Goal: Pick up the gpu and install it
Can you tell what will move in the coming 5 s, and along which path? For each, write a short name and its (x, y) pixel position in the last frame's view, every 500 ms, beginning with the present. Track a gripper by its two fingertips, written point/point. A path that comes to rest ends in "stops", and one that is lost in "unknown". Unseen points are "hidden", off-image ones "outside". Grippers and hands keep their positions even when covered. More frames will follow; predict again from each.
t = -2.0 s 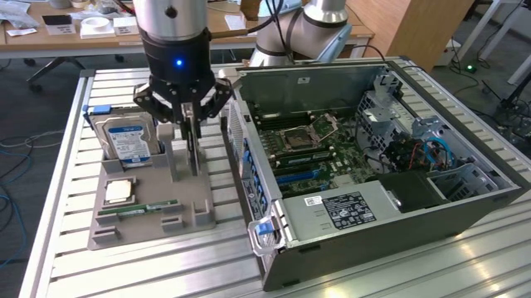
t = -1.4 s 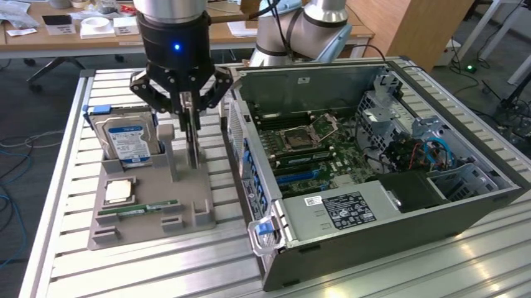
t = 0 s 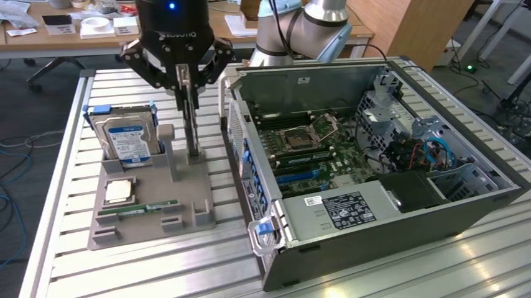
graphics card with metal bracket: (187, 107) (187, 103) (187, 101) (187, 101) (194, 100) (201, 100) (209, 99) (220, 98) (231, 98) (242, 97) (253, 96)
gripper: (193, 106)/(182, 107) (193, 101)/(181, 102) (193, 101)/(181, 101) (193, 101)/(182, 101) (197, 100)/(185, 101) (204, 100)/(193, 100) (213, 99)/(202, 99) (222, 98)/(211, 99) (232, 97)/(221, 98) (242, 96)/(231, 96) (253, 95)/(243, 95)

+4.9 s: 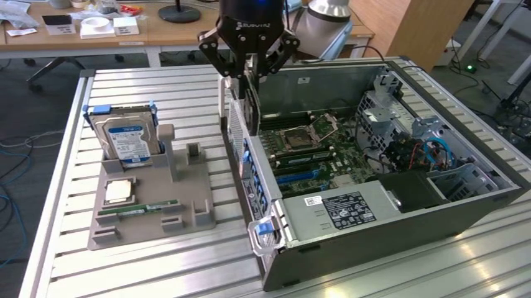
graphics card with metal bracket: (251, 96) (262, 95) (276, 93) (289, 92) (303, 91) (313, 90) (324, 89) (334, 88) (344, 87) (352, 86) (360, 85)
gripper: (251, 95)/(240, 96) (262, 94)/(252, 94) (275, 92)/(265, 93) (288, 91)/(279, 92) (301, 90)/(292, 91) (314, 89)/(305, 89) (326, 88)/(317, 88) (337, 87)/(328, 87) (346, 86)/(337, 86) (355, 85)/(347, 85) (364, 84)/(355, 85)

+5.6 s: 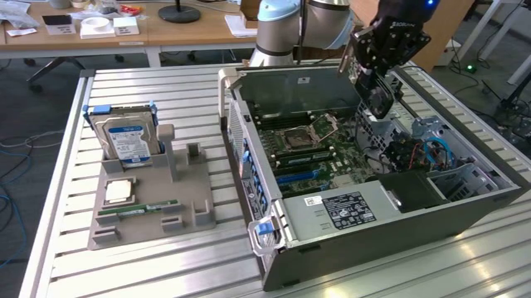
graphics card with metal bracket: (370, 84) (375, 83) (379, 82) (381, 82) (381, 82) (381, 82) (381, 82) (381, 82) stops
gripper: (373, 83)/(365, 84) (379, 83)/(371, 83) (384, 82)/(376, 83) stops

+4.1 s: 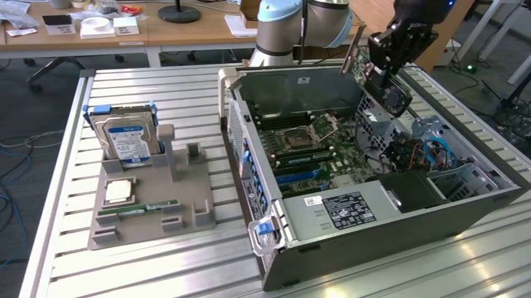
graphics card with metal bracket: (379, 81) (378, 81) (376, 81) (375, 81) (373, 81) (372, 81) (371, 81) (370, 82) stops

